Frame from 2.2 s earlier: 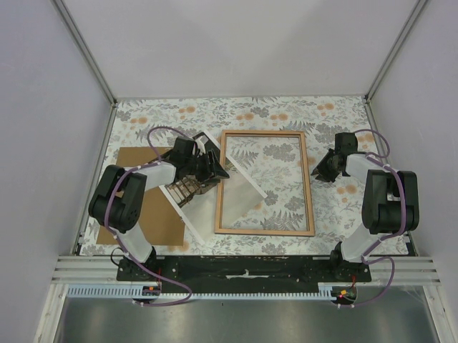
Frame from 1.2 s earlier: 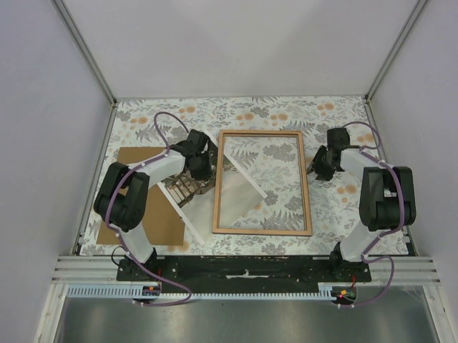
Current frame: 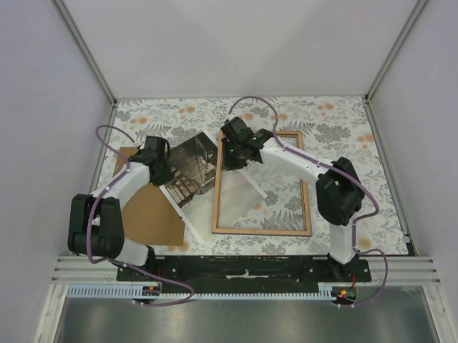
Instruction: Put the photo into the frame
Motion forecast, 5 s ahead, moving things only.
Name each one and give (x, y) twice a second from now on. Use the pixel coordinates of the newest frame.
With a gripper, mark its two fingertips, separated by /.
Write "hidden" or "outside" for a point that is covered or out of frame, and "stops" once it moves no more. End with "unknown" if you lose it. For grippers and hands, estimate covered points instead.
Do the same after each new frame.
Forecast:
wooden picture frame: (261, 182) (261, 182) (261, 182) (276, 180) (289, 178) (305, 176) (311, 175) (316, 175) stops
robot's left gripper: (165, 182)/(170, 180) (167, 189)/(170, 187) (166, 191)/(169, 189) (166, 191)/(169, 189) (166, 191)/(169, 189) (166, 191)/(169, 189) (166, 191)/(169, 189) (160, 189)/(170, 182) (150, 195)/(163, 182) (151, 186)/(162, 173) (154, 179)/(163, 167)
robot's right gripper: (224, 168)/(228, 168) (206, 184)/(207, 184) (213, 185)/(214, 185) (225, 182)/(226, 183) (241, 178)/(242, 178) (258, 175)/(259, 175) (267, 173)/(269, 173) (260, 172)/(268, 174) (245, 172)/(256, 173) (241, 172)/(253, 172) (238, 171)/(250, 171)

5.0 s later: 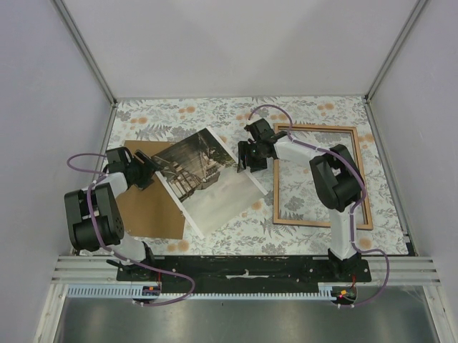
photo print with white back: (208, 180) (208, 180) (208, 180) (208, 180) (211, 180) (210, 176) (204, 169) (209, 159) (218, 133) (233, 125) (246, 131)
robot's left gripper: (154, 180)/(163, 168) (158, 176)/(164, 165) (166, 171)/(169, 166) (173, 172)/(175, 169) (181, 168)/(181, 167) (183, 164)/(183, 164) (180, 144)/(180, 144) (193, 132)/(193, 132) (206, 110)/(206, 110) (211, 114)/(211, 114) (232, 121)/(232, 121)
robot's right gripper: (238, 171)/(250, 171) (235, 170)/(246, 170) (234, 169)/(245, 169) (234, 169)/(245, 169) (236, 169)/(249, 168) (243, 170)/(256, 168) (235, 153)/(252, 149) (240, 142)/(259, 138) (281, 110)/(300, 115) (289, 93)/(306, 101) (321, 88)/(336, 101)

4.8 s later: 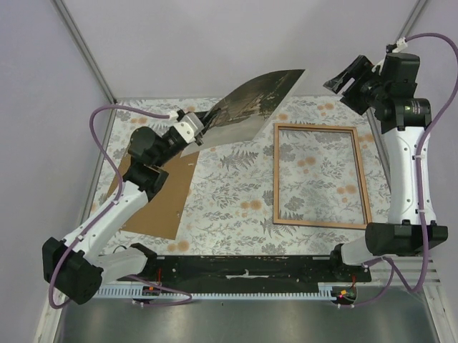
photo print with white back: (245, 112) (248, 163) (250, 199) (252, 207) (253, 208) (253, 213) (254, 214) (254, 214) (255, 215) (255, 217) (253, 218)
robot's left gripper: (221, 109)/(221, 109) (256, 168)/(256, 168) (262, 216)/(262, 216) (250, 220)/(249, 231) (245, 226)/(247, 241) (244, 241)/(246, 260) (226, 217)/(241, 220) (207, 217)/(221, 212) (200, 215)/(213, 207) (201, 215)/(214, 208) (206, 212)/(219, 205)
robot's right gripper: (325, 84)/(340, 97) (321, 104)/(335, 117) (323, 128)/(339, 139) (293, 151)/(309, 157) (283, 159)/(300, 163) (282, 160)/(299, 164) (277, 163)/(293, 166) (269, 168)/(282, 170) (268, 179)/(280, 180) (268, 185)/(278, 186) (268, 190)/(277, 192)

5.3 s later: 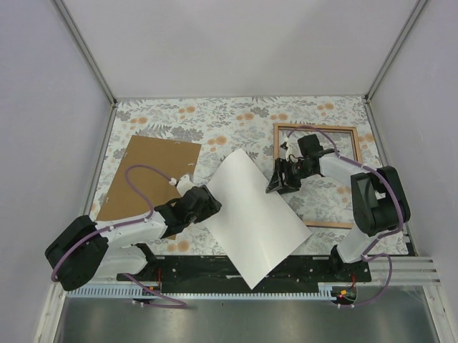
photo print with white back: (252, 217) (250, 217) (253, 215) (259, 213) (268, 206) (295, 180) (311, 172) (318, 170) stops
robot's left gripper: (207, 211)/(220, 204) (208, 210)/(221, 204) (208, 210)/(221, 204) (208, 210)/(221, 204) (210, 196)/(225, 192) (208, 197)/(223, 194) (209, 195)/(225, 194) stops
robot's right gripper: (266, 191)/(275, 193) (261, 191)/(269, 194) (262, 186)/(268, 188) (267, 191)/(270, 192) (286, 182)/(286, 182) (326, 164)/(326, 164) (341, 155)/(341, 155) (346, 148)/(346, 148) (344, 152)/(344, 152) (342, 155)/(342, 155) (337, 153)/(345, 156)

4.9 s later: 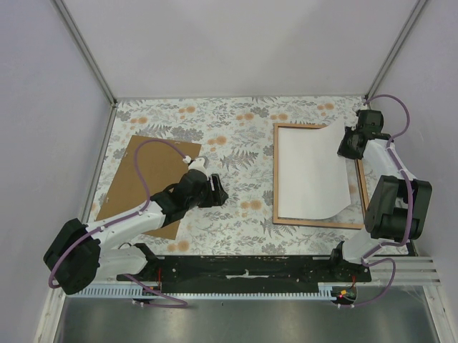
wooden picture frame: (319, 174) (319, 174) (319, 174) (319, 174) (319, 174) (307, 177) (284, 185) (265, 191) (274, 184) (282, 178) (288, 174)
photo print with white back: (315, 171) (319, 172) (319, 173) (319, 174) (319, 174) (308, 177) (285, 184) (266, 190) (275, 183) (282, 178) (288, 174)
robot's left gripper: (212, 196)/(227, 195) (213, 195)/(228, 194) (252, 177)/(267, 178) (264, 181)/(277, 183) (269, 180)/(278, 182) (269, 180)/(273, 181) (242, 191)/(245, 192) (219, 204)/(222, 204) (231, 197)/(234, 197) (245, 187)/(248, 187) (230, 181)/(250, 180)
robot's right gripper: (340, 154)/(340, 154) (347, 144)/(368, 151) (334, 137)/(357, 145) (329, 145)/(350, 154) (327, 149)/(348, 157) (327, 149)/(348, 157) (323, 153)/(343, 161) (306, 153)/(327, 160) (305, 154)/(326, 160) (306, 152)/(327, 158) (305, 148)/(326, 155)

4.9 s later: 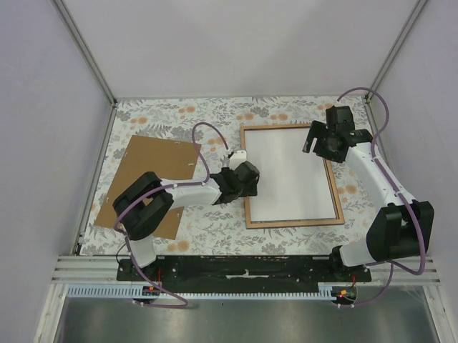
brown backing board: (151, 185) (151, 185) (151, 185) (151, 185) (151, 185) (151, 185) (151, 185) (154, 184) (159, 183) (168, 183) (176, 184)
robot's left gripper: (236, 188)/(253, 187) (188, 186)/(208, 180) (160, 211)/(175, 202) (166, 217)/(176, 210) (168, 212)/(176, 208) (172, 211)/(180, 209) (175, 212)/(181, 210) (180, 210)/(183, 210) (193, 205)/(193, 205) (207, 200)/(207, 200) (218, 195)/(218, 195)
robot's right gripper: (306, 150)/(327, 157) (295, 150)/(316, 155) (265, 159)/(285, 161) (260, 160)/(281, 161) (260, 159)/(281, 161) (261, 161)/(282, 162) (263, 163)/(284, 164) (263, 163)/(284, 165) (265, 165)/(285, 166) (267, 163)/(288, 165) (270, 162)/(291, 164)

